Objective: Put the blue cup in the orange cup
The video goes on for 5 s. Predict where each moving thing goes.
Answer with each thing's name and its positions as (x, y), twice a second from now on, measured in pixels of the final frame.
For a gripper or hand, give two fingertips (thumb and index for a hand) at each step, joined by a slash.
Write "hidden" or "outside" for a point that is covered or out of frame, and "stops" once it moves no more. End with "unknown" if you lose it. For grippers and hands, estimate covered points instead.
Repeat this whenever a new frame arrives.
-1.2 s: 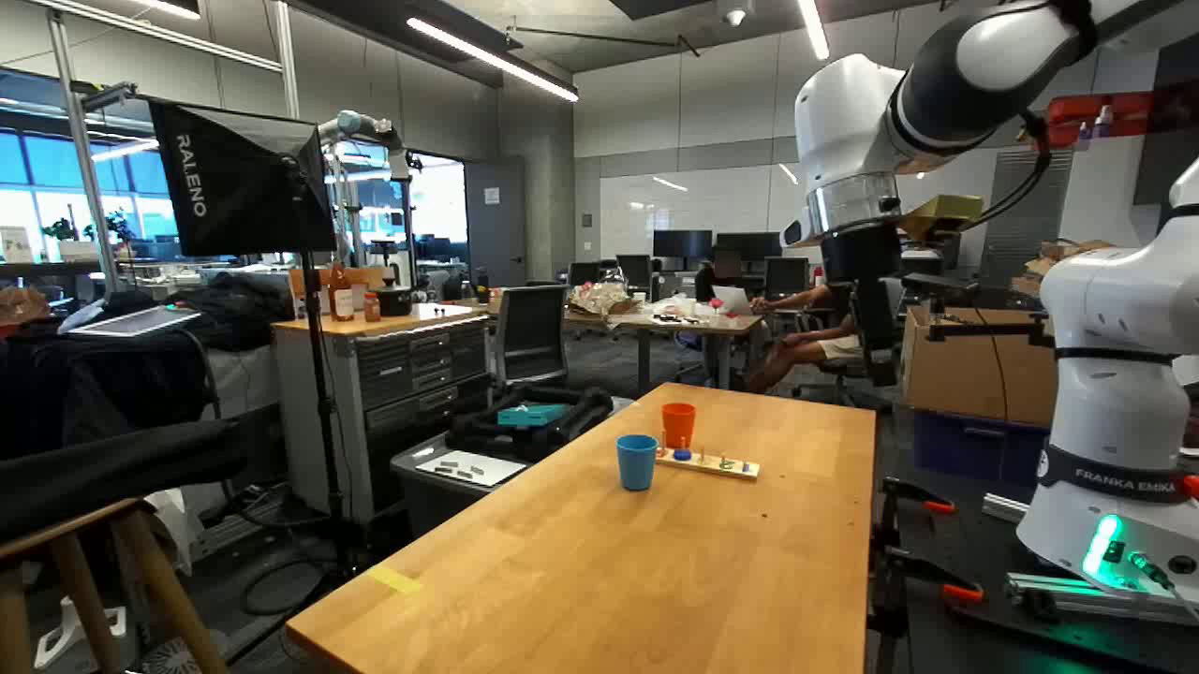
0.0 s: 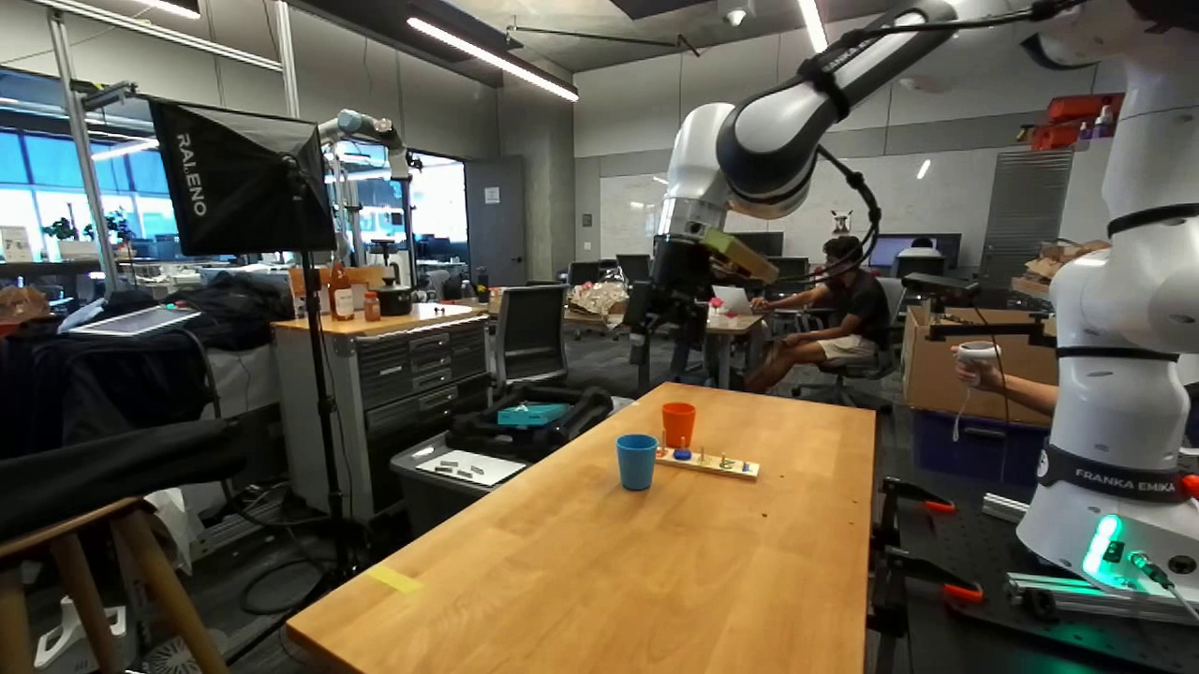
blue cup: (637, 462) (637, 462) (637, 462) (637, 462) (637, 462) (637, 462) (637, 462) (627, 449) (604, 421) (628, 397) (658, 373)
operator's hand: (969, 361)/(957, 373) (975, 388)/(963, 399) (981, 415)/(968, 425) (984, 437)/(971, 446) (977, 440)/(964, 449) (970, 440)/(957, 449) (969, 437)/(956, 448) (977, 417)/(964, 428) (996, 376)/(983, 386) outside outside
gripper: (679, 374)/(642, 368) (616, 384)/(572, 380) (623, 383)/(581, 383) (644, 414)/(603, 421) (650, 435)/(609, 444) (649, 443)/(608, 453) (640, 454)/(612, 461) (624, 459)/(619, 460) (593, 422)/(591, 423) (591, 351)/(589, 351) (643, 335)/(641, 335)

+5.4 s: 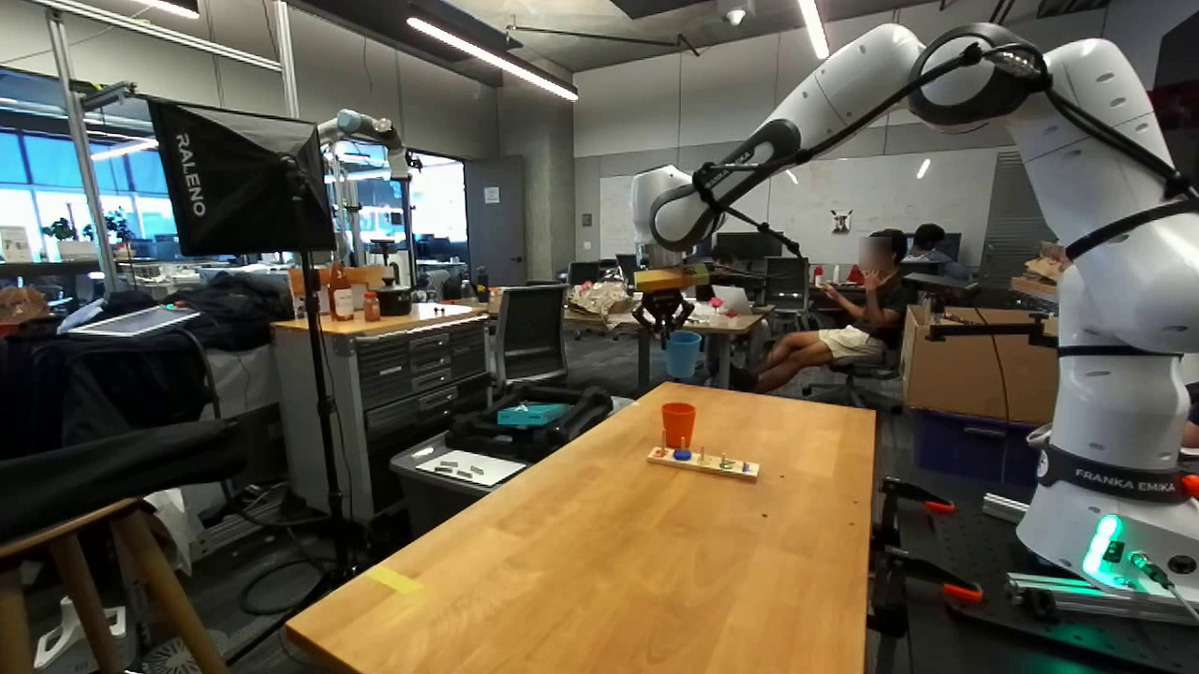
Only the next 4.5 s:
blue cup: (682, 354) (691, 370) (688, 384) (680, 410) stops
operator's hand: outside (1036, 446)/(1023, 455) (1026, 446)/(1013, 455) (1025, 424)/(1012, 437) (1029, 374)/(1010, 369) (1037, 350)/(1020, 347) (1022, 349)/(1004, 348) (1000, 349)/(979, 352) (1005, 358)/(983, 363) (1008, 363)/(985, 369)
gripper: (667, 347)/(665, 347) (678, 363)/(675, 363) (674, 377)/(672, 377) (672, 384)/(666, 384) (658, 371)/(626, 372) (648, 309)/(600, 307) (676, 276)/(635, 276) (682, 286)/(656, 294) (642, 284)/(619, 295) unknown

